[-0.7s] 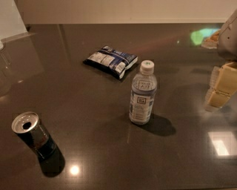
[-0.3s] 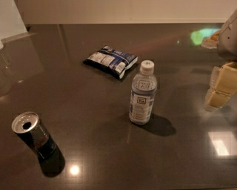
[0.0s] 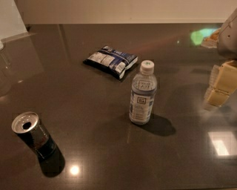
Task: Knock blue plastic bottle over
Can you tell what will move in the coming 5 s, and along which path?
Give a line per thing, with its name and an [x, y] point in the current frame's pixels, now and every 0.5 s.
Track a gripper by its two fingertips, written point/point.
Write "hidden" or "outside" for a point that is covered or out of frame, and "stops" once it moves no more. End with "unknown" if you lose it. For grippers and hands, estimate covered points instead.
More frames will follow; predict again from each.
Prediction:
clear plastic bottle with blue and white label: [143, 94] [143, 94] [143, 94] [143, 94] [143, 94] [143, 94] [146, 89] [152, 82] [157, 78] [167, 83] [174, 86]
robot gripper: [207, 108]/[202, 44] [190, 104]/[191, 44] [173, 107]/[176, 49] [157, 113]/[160, 55] [144, 114]/[150, 58] [139, 101]/[144, 74] [141, 91]/[146, 73] [147, 83]/[150, 66] [151, 81]/[153, 65] [162, 87]/[162, 71] [169, 91]/[168, 75]

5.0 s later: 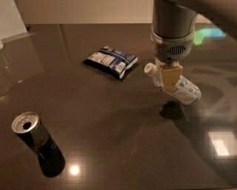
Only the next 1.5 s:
clear plastic bottle with blue and white label: [174, 86] [173, 85] [171, 88] [164, 76]
robot gripper: [169, 91]/[168, 75] [168, 91]/[167, 76] [165, 94]/[164, 78] [169, 107]/[166, 65]

